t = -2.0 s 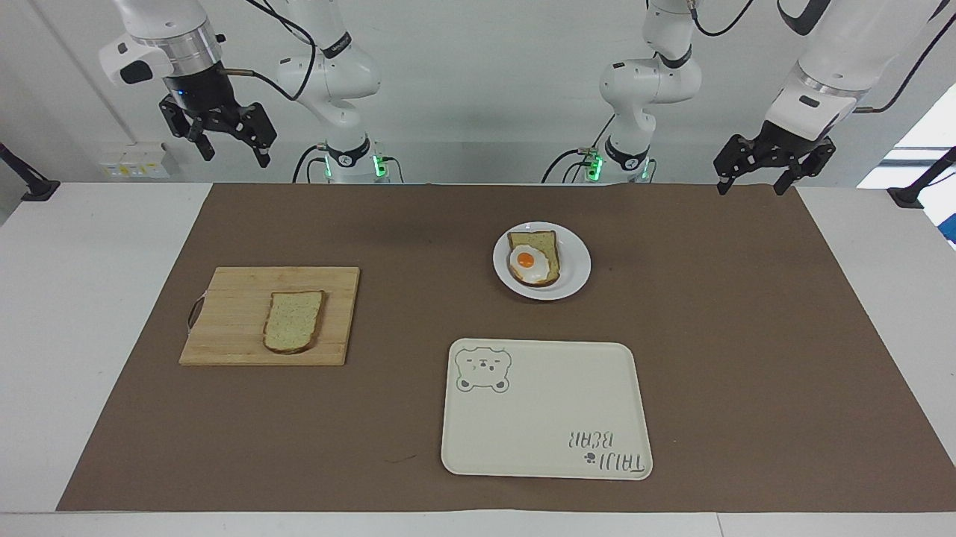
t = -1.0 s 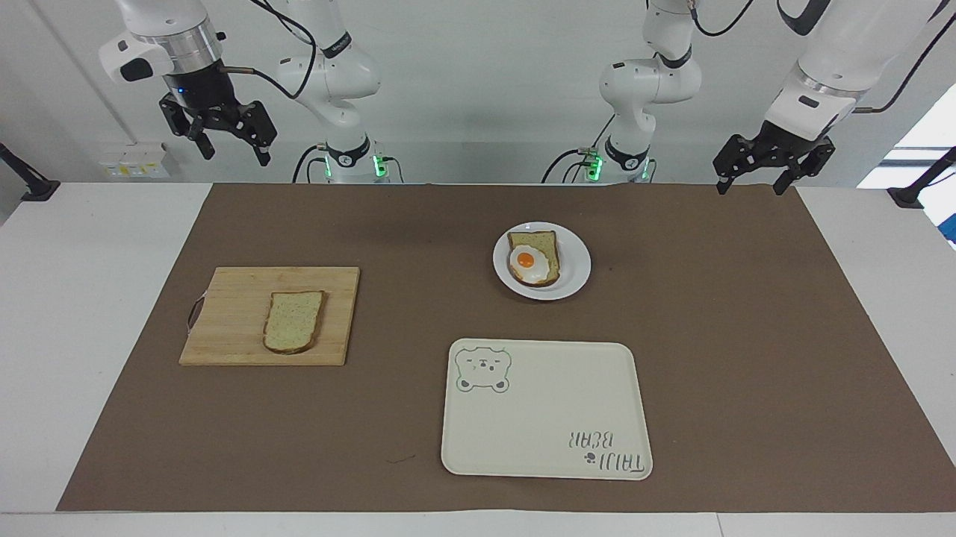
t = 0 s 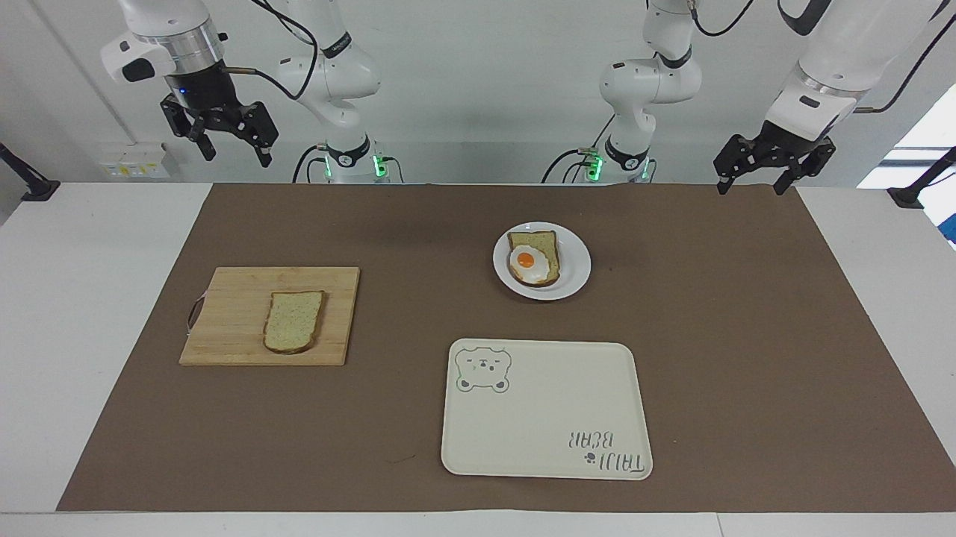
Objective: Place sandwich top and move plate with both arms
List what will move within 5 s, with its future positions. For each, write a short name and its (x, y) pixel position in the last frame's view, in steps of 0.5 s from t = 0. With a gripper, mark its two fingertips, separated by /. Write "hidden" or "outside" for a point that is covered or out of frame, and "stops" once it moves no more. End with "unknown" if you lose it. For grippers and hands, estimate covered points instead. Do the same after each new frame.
robot's right gripper: (213, 157)/(265, 163) (213, 157)/(265, 163) (215, 159)/(267, 166) (220, 183)/(271, 189) (224, 225)/(275, 226) (228, 281)/(274, 279) (238, 303)/(281, 299) (251, 318)/(290, 312) (255, 318)/(292, 312) (271, 318)/(286, 315) (276, 316)/(279, 316)

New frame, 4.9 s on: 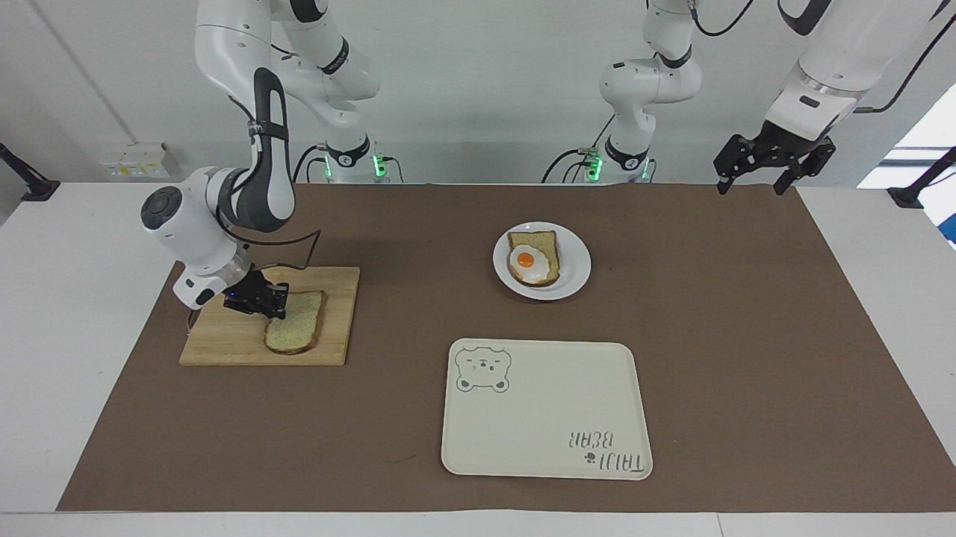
plain bread slice: (296, 321) (302, 319) (318, 308) (366, 296) (435, 283) (496, 259) (535, 249) stops
robot's right gripper: (274, 317)/(282, 316) (279, 313)/(282, 313) (289, 300)/(291, 300) (341, 289)/(343, 289) (410, 274)/(412, 274) (473, 251)/(476, 251) (514, 239)/(516, 238) (522, 241)/(524, 241) (518, 245)/(521, 244) (516, 247)/(521, 246) (495, 254)/(530, 246)

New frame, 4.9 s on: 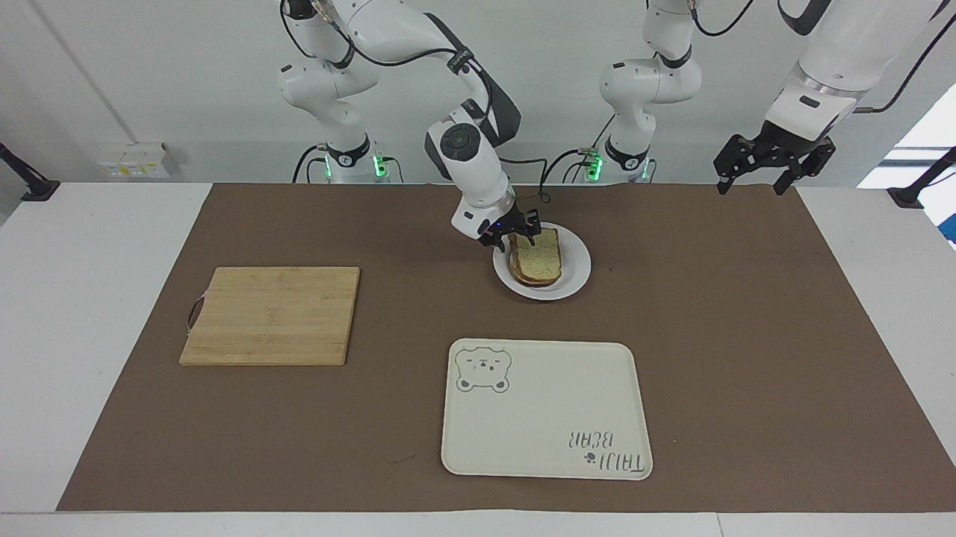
robot's left gripper: (724, 190)/(777, 190) (722, 190)/(775, 190) (705, 187)/(755, 191) (681, 197)/(725, 214) (662, 210)/(695, 234) (638, 228)/(664, 254) (620, 241)/(642, 264) (596, 244)/(615, 264) (577, 248)/(594, 266) (574, 255)/(580, 262) (575, 258)/(576, 259)
robot's right gripper: (503, 250)/(530, 244) (462, 271)/(502, 265) (409, 268)/(453, 264) (367, 244)/(415, 244) (310, 225)/(357, 230) (252, 193)/(302, 202) (206, 170)/(257, 178) (216, 163)/(268, 168) (202, 153)/(254, 158) stops

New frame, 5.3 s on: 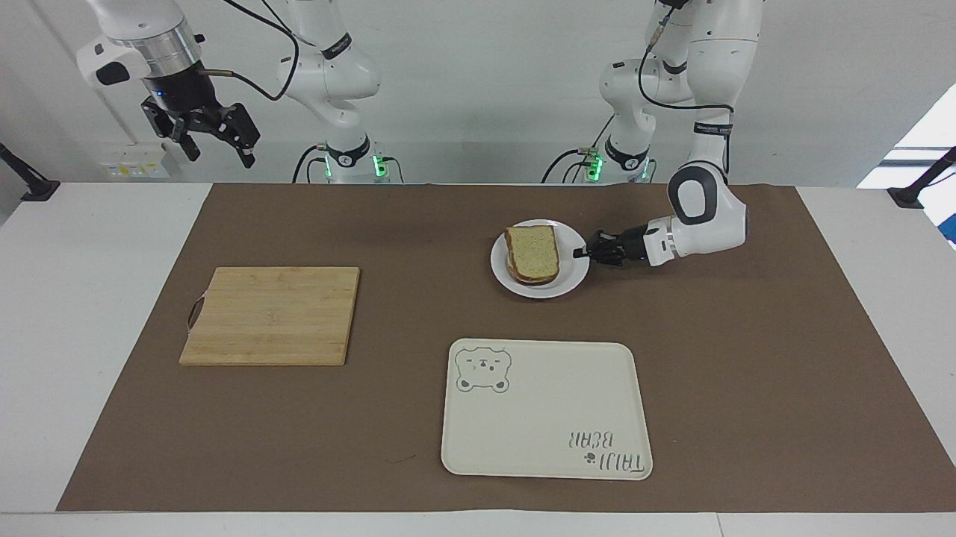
plain bread slice: (533, 254) (536, 252) (551, 262) (566, 286) (569, 318) (555, 350) (538, 368) (534, 375) (536, 381) stops
white round plate: (539, 258) (542, 258) (557, 270) (572, 292) (577, 325) (563, 357) (547, 376) (543, 382) (545, 389) stops
bread slice with egg topping: (530, 257) (533, 257) (547, 268) (562, 290) (566, 323) (552, 356) (535, 374) (531, 381) (533, 387) stops
robot's left gripper: (575, 257)/(575, 258) (579, 256)/(579, 257) (592, 268)/(593, 268) (613, 287)/(614, 288) (625, 317)/(625, 318) (606, 351)/(606, 352) (591, 367)/(591, 367) (585, 370)/(586, 371) (586, 378)/(587, 379) stops

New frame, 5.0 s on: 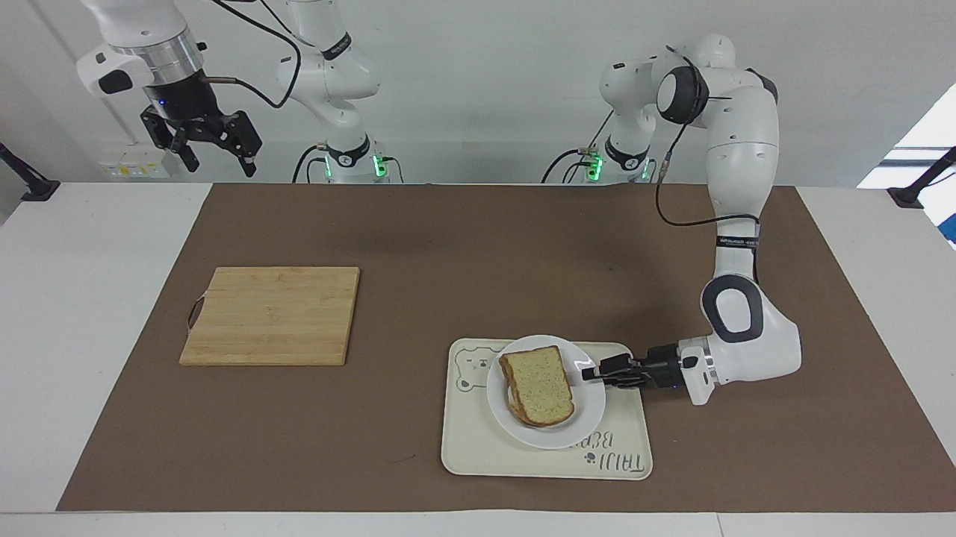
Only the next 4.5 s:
robot's left gripper: (586, 377)/(593, 382) (604, 365)/(624, 374) (639, 351)/(671, 355) (690, 328)/(731, 329) (720, 273)/(768, 271) (728, 216)/(778, 215) (731, 206)/(781, 205) (735, 190)/(787, 191) stops

